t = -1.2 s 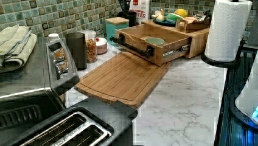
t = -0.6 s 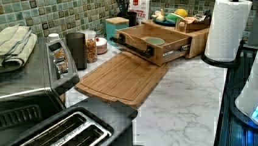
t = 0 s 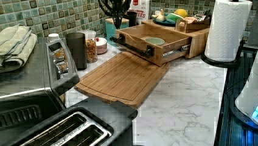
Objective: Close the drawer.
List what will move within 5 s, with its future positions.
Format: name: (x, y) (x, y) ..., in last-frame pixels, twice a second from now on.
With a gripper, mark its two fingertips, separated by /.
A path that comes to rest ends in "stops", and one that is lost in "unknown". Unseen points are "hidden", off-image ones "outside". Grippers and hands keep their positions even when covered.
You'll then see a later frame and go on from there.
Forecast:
wooden drawer with black handle: (152, 43) (152, 43) (152, 43) (152, 43) (152, 43) (153, 43) (158, 41) (163, 40) (169, 38) (175, 37) (177, 36)
light green bowl: (155, 43) (155, 43) (155, 43) (155, 43) (155, 43) (156, 43) (161, 41) (166, 40) (169, 39) hidden hidden
black robot gripper: (117, 28)/(119, 29) (118, 40)/(120, 41) (119, 45)/(122, 46) (119, 49)/(122, 49) (121, 53)/(123, 53) (124, 52)/(126, 52) (130, 49)/(132, 50) (136, 47)/(138, 47) (143, 44)/(145, 45) (151, 42)/(154, 42) (153, 41)/(156, 42)

